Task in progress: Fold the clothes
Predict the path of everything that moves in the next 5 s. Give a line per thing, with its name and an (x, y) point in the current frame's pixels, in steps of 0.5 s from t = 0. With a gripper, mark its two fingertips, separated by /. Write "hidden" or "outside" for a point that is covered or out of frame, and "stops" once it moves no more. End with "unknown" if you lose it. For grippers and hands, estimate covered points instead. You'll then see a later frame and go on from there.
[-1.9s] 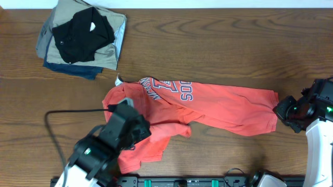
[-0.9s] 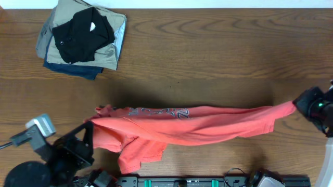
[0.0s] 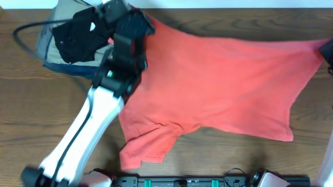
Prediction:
robot's left gripper: (126, 4)/(127, 3) (112, 9)/outside (107, 29)/(133, 19) (97, 81)/(127, 76) (93, 113)/(122, 105) (105, 133)/(131, 125) (117, 149)/(141, 142) (117, 151)/(140, 142) (118, 153)/(140, 140) (123, 154)/(136, 144) (131, 148)/(131, 148)
robot's right gripper: outside (312, 25)/(319, 35) (291, 34)/(307, 53) (277, 64)/(293, 86) (283, 92)/(302, 116) (277, 108)/(296, 131) (274, 111)/(293, 134) stops

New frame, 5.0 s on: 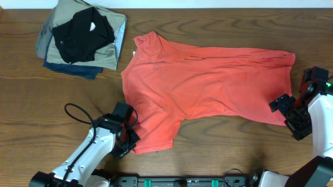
red printed t-shirt: (203, 88) (203, 88) (203, 88) (203, 88) (203, 88) (203, 89) (202, 93) (203, 99) (206, 101) (207, 96) (207, 91)
robot's left gripper: (131, 148)/(131, 148) (131, 148)/(131, 148) (131, 148)/(131, 148) (131, 148)/(131, 148) (131, 148)/(132, 148) (131, 151)/(132, 150) (128, 153)/(128, 152) (121, 159)/(122, 158) (113, 153)/(114, 153) (114, 119)/(114, 119) (127, 89)/(128, 89)
robot's right gripper: (274, 112)/(292, 134) (296, 117)/(307, 143) (294, 121)/(299, 134) (290, 121)/(296, 135) (288, 122)/(293, 134) (289, 128)/(289, 128) (291, 131)/(291, 131) (302, 138)/(302, 138) (309, 139)/(309, 139) (315, 130)/(315, 130) (314, 107)/(314, 107)

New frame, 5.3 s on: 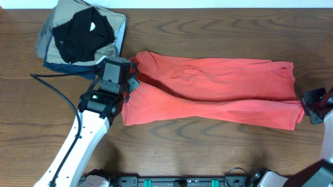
robot's left gripper: (126, 78)/(126, 77) (125, 74)/(125, 74) (120, 81)/(134, 68) (123, 72)/(144, 60) (129, 71)/(152, 66) (133, 65)/(154, 63) (139, 65)/(151, 64) (145, 65)/(145, 64) (140, 52)/(141, 52) (139, 57)/(140, 57) (139, 59)/(140, 59)
robot's right gripper: (306, 104)/(306, 104) (302, 104)/(302, 104) (297, 91)/(303, 106) (291, 86)/(300, 105) (279, 86)/(290, 104) (274, 86)/(285, 103) (274, 89)/(286, 105) (274, 89)/(286, 105) (275, 88)/(287, 104) (278, 81)/(290, 97) (281, 71)/(294, 84)

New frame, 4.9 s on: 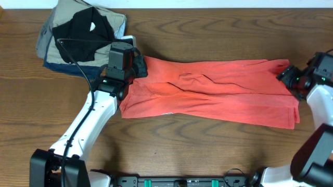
robot's left gripper: (139, 59)/(140, 59) (139, 61)/(139, 61) (139, 62)/(139, 62) (139, 62)/(139, 62) (139, 62)/(139, 62) (139, 62)/(139, 62) (139, 62)/(139, 62) (139, 62)/(139, 62) (139, 60)/(139, 60) (134, 61)/(135, 61) (132, 78)/(133, 78)
robot's right gripper: (280, 74)/(293, 87) (271, 57)/(284, 67) (274, 56)/(287, 64) (279, 54)/(291, 61) (277, 56)/(289, 64) (275, 61)/(286, 68) (281, 64)/(284, 66) (285, 66)/(285, 66) (292, 62)/(292, 62) (296, 63)/(296, 63) (293, 76)/(293, 76)

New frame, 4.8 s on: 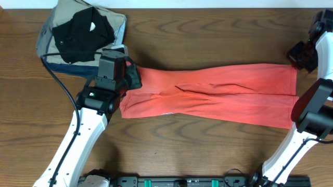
red printed t-shirt: (211, 94) (207, 98) (202, 101) (201, 101) (204, 97) (206, 95) (204, 98) (203, 100) stops
robot's left gripper: (133, 71)/(134, 71) (130, 90)/(130, 90) (114, 102)/(114, 102) (121, 88)/(121, 88) (124, 63)/(124, 63) (127, 62)/(127, 61) (127, 81)/(127, 81) (124, 97)/(124, 97) (121, 102)/(121, 102) (118, 112)/(123, 110) (108, 114)/(128, 103)
robot's right gripper: (295, 69)/(295, 69) (295, 83)/(295, 83) (302, 92)/(302, 92) (298, 103)/(298, 103) (306, 96)/(306, 96) (305, 78)/(305, 78) (299, 92)/(299, 92) (297, 104)/(297, 104) (300, 110)/(300, 110) (296, 113)/(298, 117) (282, 100)/(297, 120)

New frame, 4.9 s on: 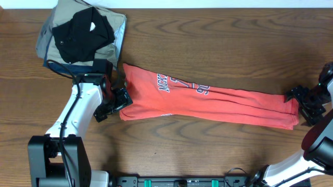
red printed t-shirt: (202, 101) (202, 101) (202, 101) (202, 101) (195, 104) (196, 106) (202, 107) stops
robot's left gripper: (108, 115)/(128, 104) (127, 106)/(133, 103) (145, 97)/(146, 96) (144, 103)/(145, 102) (126, 108)/(126, 108) (109, 113)/(110, 112) (96, 113)/(113, 101) (94, 114)/(113, 101) stops
robot's right gripper: (285, 102)/(301, 123) (266, 95)/(271, 99) (246, 104)/(246, 104) (253, 112)/(254, 113) (253, 115)/(258, 118) (260, 119)/(260, 119) (276, 109)/(280, 112) (295, 114)/(305, 126) (301, 101)/(316, 123) (296, 106)/(318, 122) (290, 113)/(305, 124)

